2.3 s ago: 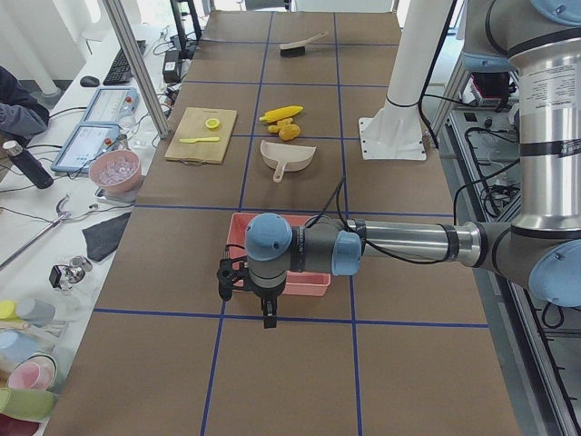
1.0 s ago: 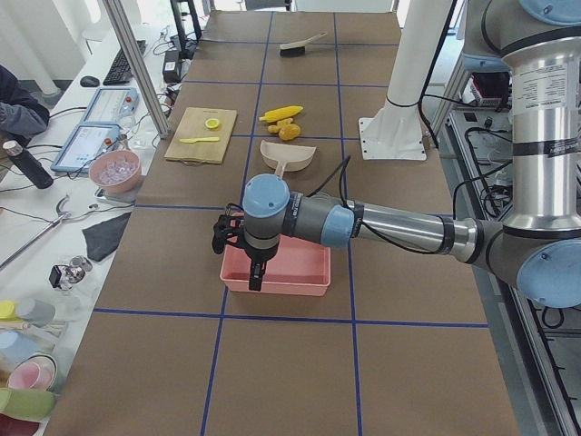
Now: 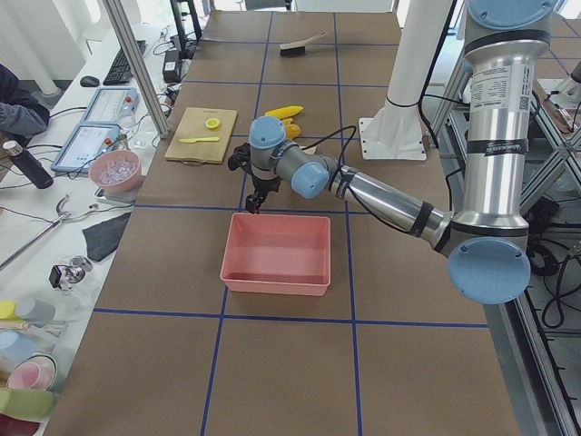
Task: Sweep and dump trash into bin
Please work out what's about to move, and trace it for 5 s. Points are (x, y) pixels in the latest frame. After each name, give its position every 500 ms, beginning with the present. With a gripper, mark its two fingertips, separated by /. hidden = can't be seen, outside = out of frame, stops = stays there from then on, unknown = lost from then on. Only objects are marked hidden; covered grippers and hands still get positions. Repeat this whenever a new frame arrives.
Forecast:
robot's left gripper: (256, 212)/(273, 192) (267, 178)/(288, 165) (254, 165)/(278, 161) (253, 167)/(277, 166) (254, 172)/(278, 170) (254, 173)/(278, 172) (247, 173)/(271, 174) (256, 171)/(280, 174) (266, 173)/(289, 174) (270, 174)/(293, 175) (272, 174)/(294, 175)
robot's right gripper: (291, 13)/(293, 6) (290, 12)/(292, 6) (288, 13)/(291, 7) (295, 28)/(297, 22) (315, 39)/(311, 32) (323, 39)/(317, 32) (324, 39)/(318, 32) (318, 44)/(312, 36) (315, 47)/(309, 40) (318, 48)/(313, 41) (321, 49)/(316, 43)

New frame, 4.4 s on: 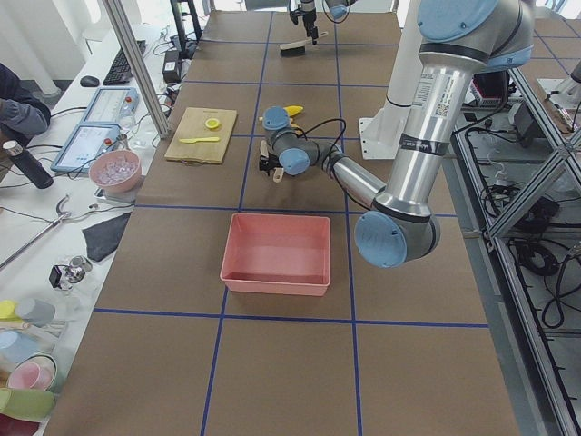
beige brush with black bristles: (299, 46) (299, 46) (299, 46) (293, 44) (282, 43) (271, 42) (276, 54) (280, 66) (285, 77) (284, 83) (284, 89)
robot's right gripper: (317, 48)/(312, 41) (321, 49)/(316, 43) (320, 48)/(318, 45) (319, 46)/(317, 44) (310, 46)/(309, 44) (293, 48)/(292, 46) (292, 63)/(291, 61) (306, 76)/(305, 74) (308, 80)/(307, 79) (304, 85)/(303, 84) (304, 92)/(303, 91)

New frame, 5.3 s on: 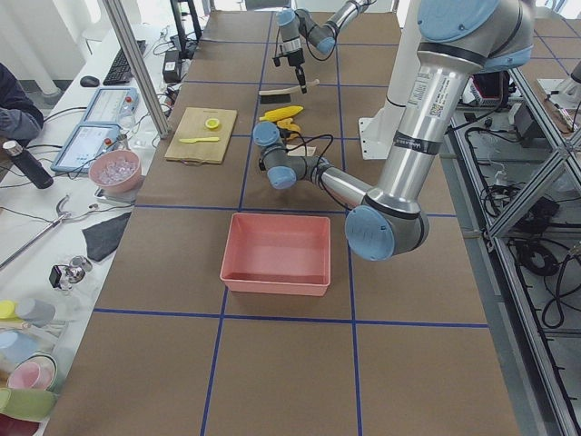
beige brush with black bristles: (283, 93) (287, 97) (287, 100) (287, 102) (288, 105) (291, 108) (290, 113) (289, 117) (290, 121) (292, 124) (294, 126)
yellow toy corn cob: (281, 114) (281, 114) (282, 115) (283, 116) (284, 117) (286, 120) (286, 124) (285, 128) (287, 133) (291, 137) (292, 140)
orange-brown toy potato: (290, 133) (290, 133) (290, 133) (290, 133) (290, 133) (290, 134) (292, 137) (294, 140) (295, 143) stops
robot's right gripper: (306, 96)/(306, 94) (310, 100)/(309, 98) (310, 102)/(310, 100) (308, 105)/(308, 104) (311, 109)/(310, 107) (313, 111)/(313, 110) (314, 115)/(314, 113) (312, 123)/(312, 121) (312, 125)/(311, 124) (315, 129)/(315, 128) (317, 131)/(317, 130)

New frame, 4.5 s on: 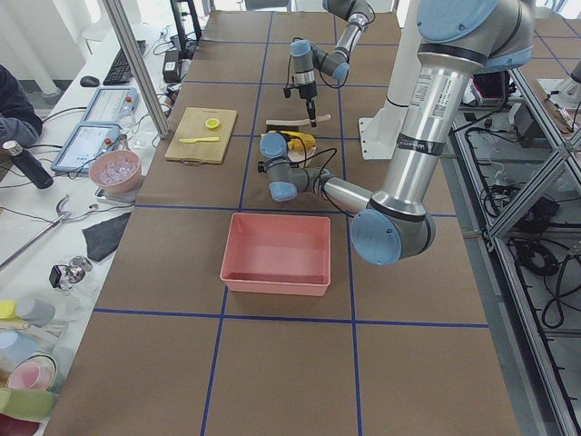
beige brush with black bristles: (292, 124) (294, 126) (297, 128) (299, 130) (302, 133) (301, 130) (300, 125) (299, 122) (302, 124) (306, 126) (302, 113)
robot's right gripper: (315, 129)/(315, 128) (317, 131)/(317, 130) (320, 133)/(320, 132) (322, 135)/(322, 134) (325, 138)/(325, 137) (327, 140)/(327, 140) (329, 140)/(329, 140) (322, 126)/(322, 126) (325, 127)/(325, 126) (329, 132)/(329, 130) (325, 120)/(325, 119)

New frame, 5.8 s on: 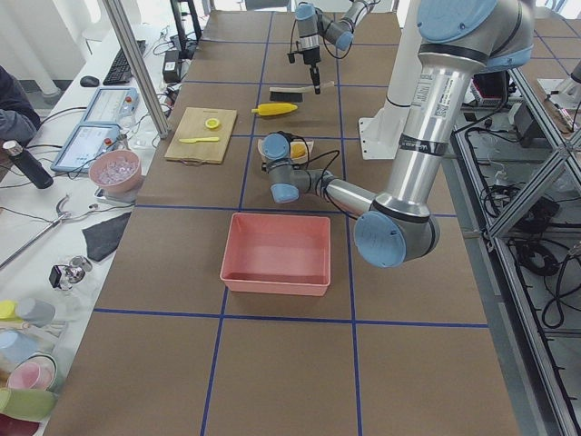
beige brush with black bristles: (296, 93) (289, 84) (283, 76) (281, 82) (280, 92) (281, 97) (292, 104) (306, 111) (315, 116) (316, 116) (318, 121)
yellow toy corn cob: (275, 109) (274, 105) (273, 102) (274, 102) (275, 103) (288, 115) (295, 122) (301, 128) (304, 133) (305, 138) (305, 139)
robot's right gripper: (320, 97)/(319, 96) (315, 77)/(314, 76) (306, 78)/(304, 75) (295, 82)/(293, 79) (300, 95)/(298, 92) (304, 101)/(303, 98) (309, 107)/(308, 104) (325, 114)/(324, 112) (340, 119)/(339, 117) (340, 120)/(338, 118) (342, 126)/(341, 124)

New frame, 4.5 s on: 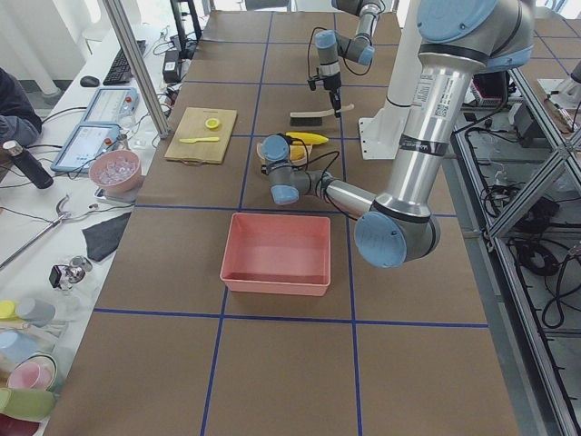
beige brush with black bristles: (316, 116) (319, 122) (318, 126) (317, 131) (315, 134) stops
robot's right gripper: (340, 120)/(338, 118) (343, 126)/(341, 124) (342, 135)/(341, 133) (340, 142)/(339, 140) (337, 143)/(336, 141) (334, 145)/(334, 143) (335, 146)/(335, 143) (336, 144)/(335, 142) (334, 142)/(334, 140) stops

